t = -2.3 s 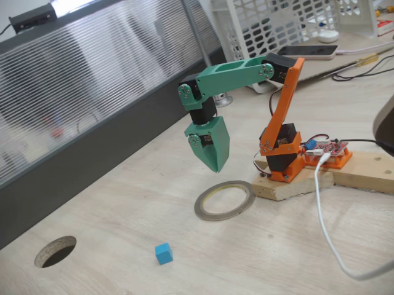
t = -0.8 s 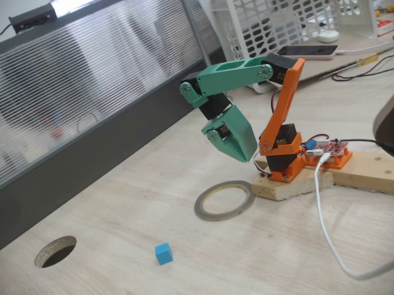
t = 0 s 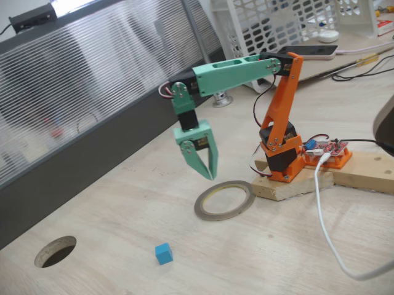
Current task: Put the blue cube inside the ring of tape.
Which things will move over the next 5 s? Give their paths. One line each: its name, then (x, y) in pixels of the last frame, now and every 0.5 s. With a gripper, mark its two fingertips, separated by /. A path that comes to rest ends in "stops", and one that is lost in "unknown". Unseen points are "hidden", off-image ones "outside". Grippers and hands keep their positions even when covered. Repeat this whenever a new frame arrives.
green gripper: (211, 180)/(214, 179) (194, 191)/(197, 190) (176, 201)/(180, 201) (159, 211)/(163, 211) (145, 213)/(164, 207) (130, 214)/(166, 203) (135, 213)/(171, 201) (138, 217)/(175, 203) (139, 234)/(176, 218) (138, 244)/(174, 227) (137, 254)/(172, 237)

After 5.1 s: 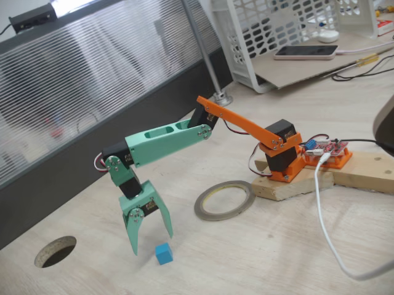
blue cube: (164, 254) (164, 254) (164, 254) (164, 254) (164, 254) (163, 254) (163, 254) (163, 254) (168, 251) (169, 251) (164, 245)
green gripper: (137, 256)/(172, 238) (140, 257)/(175, 239) (144, 258)/(177, 239) (147, 259)/(180, 240) (149, 258)/(180, 240) (145, 259)/(172, 245) (151, 257)/(170, 246) (154, 256)/(170, 246) (160, 252)/(174, 245) (161, 252)/(175, 244) (155, 245)/(170, 237)

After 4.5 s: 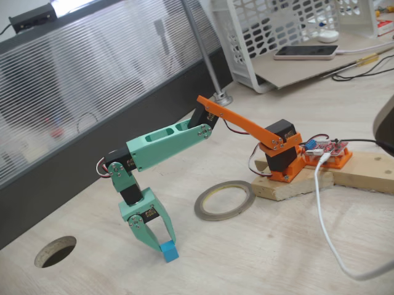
blue cube: (169, 251) (164, 245) (162, 235) (163, 204) (173, 193) (190, 181) (203, 179) (215, 180) (222, 181) (228, 180) (228, 180)
green gripper: (161, 252)/(175, 244) (155, 245)/(170, 237) (154, 234)/(169, 228) (156, 202)/(169, 198) (165, 191)/(177, 188) (182, 180)/(194, 177) (195, 178)/(208, 174) (207, 178)/(219, 174) (214, 180)/(226, 175) (220, 179)/(233, 175) (220, 178)/(233, 175)

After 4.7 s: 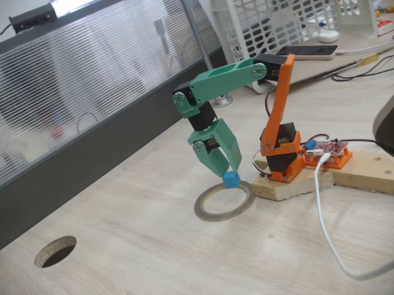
blue cube: (231, 179) (226, 181) (220, 182) (226, 190) (219, 192) (219, 192) (219, 192) (218, 195) (217, 199) stops
green gripper: (223, 178)/(236, 174) (218, 179)/(231, 175) (212, 179)/(225, 177) (218, 188)/(231, 184) (211, 189)/(225, 187) (211, 189)/(225, 187) (211, 189)/(225, 187) (206, 192)/(222, 187) (200, 193)/(220, 187) (193, 192)/(219, 187) (179, 181)/(203, 179)

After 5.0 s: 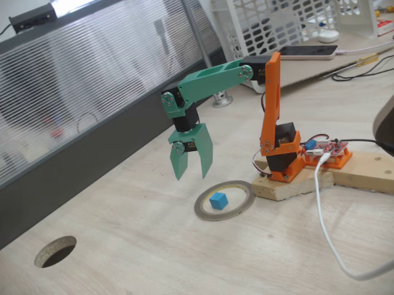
green gripper: (179, 181)/(203, 179) (200, 175)/(216, 174) (222, 168)/(229, 168) (235, 165)/(238, 165) stops

